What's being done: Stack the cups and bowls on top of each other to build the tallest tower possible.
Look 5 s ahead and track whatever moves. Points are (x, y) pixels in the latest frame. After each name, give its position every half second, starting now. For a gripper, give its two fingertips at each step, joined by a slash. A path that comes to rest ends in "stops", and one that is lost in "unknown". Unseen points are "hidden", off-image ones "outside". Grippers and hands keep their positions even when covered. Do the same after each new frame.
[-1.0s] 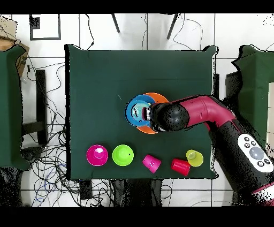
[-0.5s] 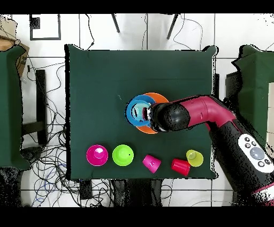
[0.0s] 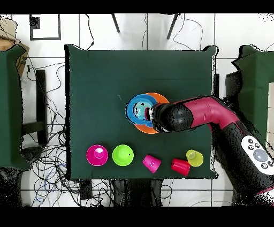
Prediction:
translucent blue cup: (143, 111) (145, 110) (146, 110) (146, 111) (145, 111) (145, 112) (149, 106) (151, 103) (152, 103) (154, 103) (159, 99)
blue bowl: (143, 110) (144, 108) (145, 108) (145, 108) (144, 108) (144, 108) (149, 105) (152, 104) (152, 104) (152, 104) (154, 105)
yellow cup: (143, 110) (145, 109) (146, 108) (145, 108) (145, 108) (145, 108) (149, 106) (152, 104) (152, 104) (152, 105) (154, 106)
gripper: (154, 111)/(154, 111) (157, 112)/(157, 112) (157, 113)/(157, 113) (156, 114)/(156, 114) (154, 115)/(154, 115) (154, 115)/(154, 115) (150, 116)/(158, 115) (150, 116)/(159, 115) (150, 116)/(159, 115) (154, 116)/(163, 115) (158, 119)/(167, 118)

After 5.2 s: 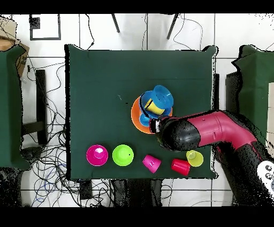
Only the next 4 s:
gripper: (158, 121)/(167, 121) (160, 123)/(169, 122) (162, 122)/(172, 121) (155, 119)/(166, 118) (151, 121)/(161, 120) (154, 121)/(164, 120) (157, 119)/(168, 118) (158, 118)/(169, 117) (156, 118)/(166, 117)

